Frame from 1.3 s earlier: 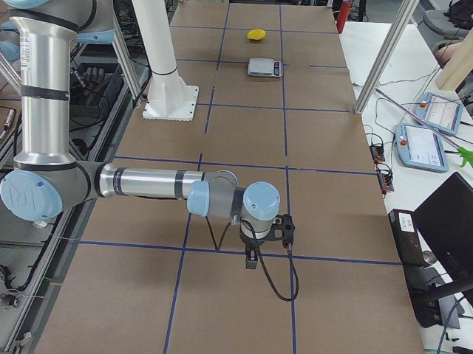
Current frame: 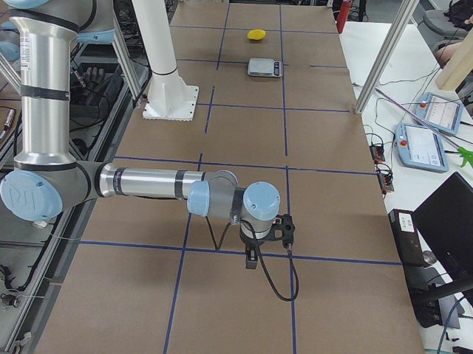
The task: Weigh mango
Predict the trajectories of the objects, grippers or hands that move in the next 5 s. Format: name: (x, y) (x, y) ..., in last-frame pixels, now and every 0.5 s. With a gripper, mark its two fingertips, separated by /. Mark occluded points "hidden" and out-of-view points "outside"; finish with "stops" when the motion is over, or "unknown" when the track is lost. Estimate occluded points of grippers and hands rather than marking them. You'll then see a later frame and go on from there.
yellow mango: (256, 35) (256, 35) (256, 35) (256, 35) (256, 35) (259, 42) (262, 51) (263, 58) stops
right gripper: outside outside outside (258, 35)/(258, 29) (258, 38)/(258, 33) (260, 46)/(260, 41) (264, 55)/(264, 50) (266, 63)/(266, 57) (265, 64)/(265, 59) (271, 55)/(271, 49) outside

